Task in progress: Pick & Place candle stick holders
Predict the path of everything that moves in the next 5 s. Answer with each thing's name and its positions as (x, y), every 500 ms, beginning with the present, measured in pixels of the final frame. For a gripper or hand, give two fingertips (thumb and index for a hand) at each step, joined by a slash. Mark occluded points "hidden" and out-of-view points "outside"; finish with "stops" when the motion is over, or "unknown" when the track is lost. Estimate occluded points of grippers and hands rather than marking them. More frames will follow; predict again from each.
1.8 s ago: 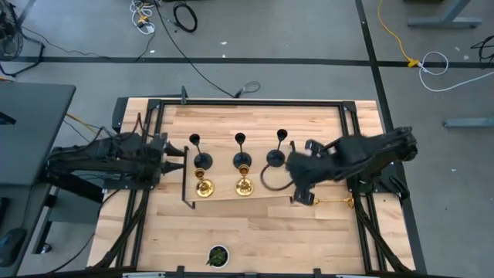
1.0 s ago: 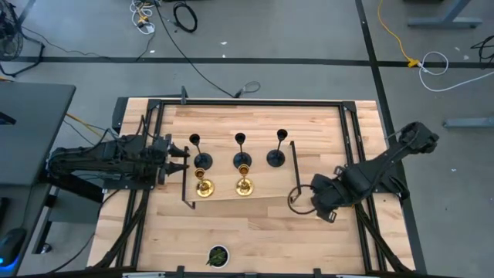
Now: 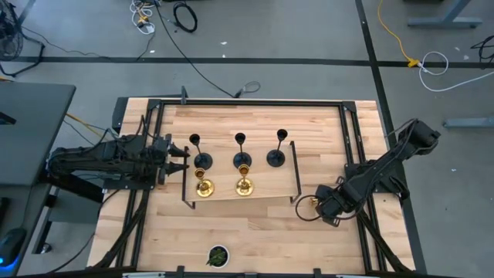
gold candlestick holder: (334, 201) (334, 201) hidden hidden hidden hidden hidden hidden hidden (326, 187) (318, 191)
robot's right gripper: (332, 206)/(333, 203) (328, 202)/(329, 199) (326, 203)/(327, 201) (324, 202)/(325, 199) (320, 189)/(322, 184) (318, 191)/(321, 180) (320, 192)/(322, 183) (321, 189)/(321, 188) (323, 189)/(323, 189) (324, 188)/(324, 188) (311, 185)/(311, 185)

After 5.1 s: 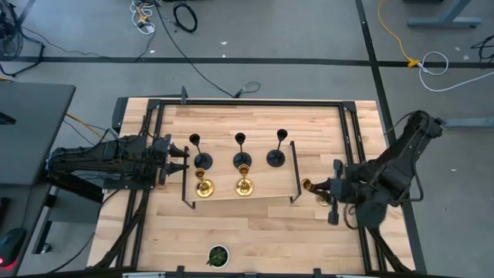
gold candlestick holder: (316, 192) (306, 188) (298, 185) (291, 182) (283, 179) (281, 181) stops
robot's right gripper: (307, 188)/(307, 188) (299, 183)/(299, 183) (290, 178)/(290, 178) (275, 177)/(276, 177) (280, 174)/(280, 174) (277, 174)/(277, 174) (274, 178)/(274, 178) (274, 178)/(275, 174) (276, 182)/(278, 173) (283, 180)/(289, 167) (290, 187)/(296, 174)

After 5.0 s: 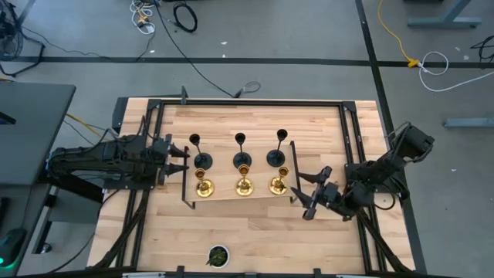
robot's left gripper: (190, 157)/(189, 167) (181, 149)/(179, 160) (187, 150)/(186, 161) (190, 156)/(188, 167) stops
robot's right gripper: (290, 186)/(296, 173) (304, 190)/(308, 177) (317, 190)/(315, 175) (315, 176)/(316, 162) (310, 165)/(309, 152) (304, 153)/(305, 142) (304, 156)/(304, 145) (304, 156)/(304, 145) (320, 150)/(318, 138) (333, 146)/(330, 133) (323, 152)/(322, 139)

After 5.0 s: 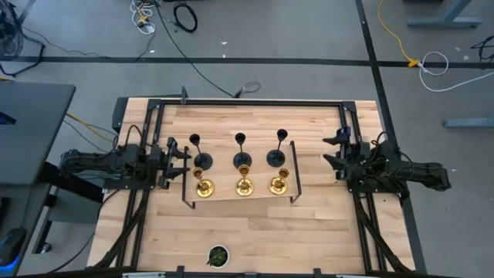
human hand: outside outside outside outside outside outside (0, 258)/(12, 243) (0, 248)/(10, 236) stops
robot's right gripper: (322, 153)/(322, 139) (312, 163)/(311, 151) stops

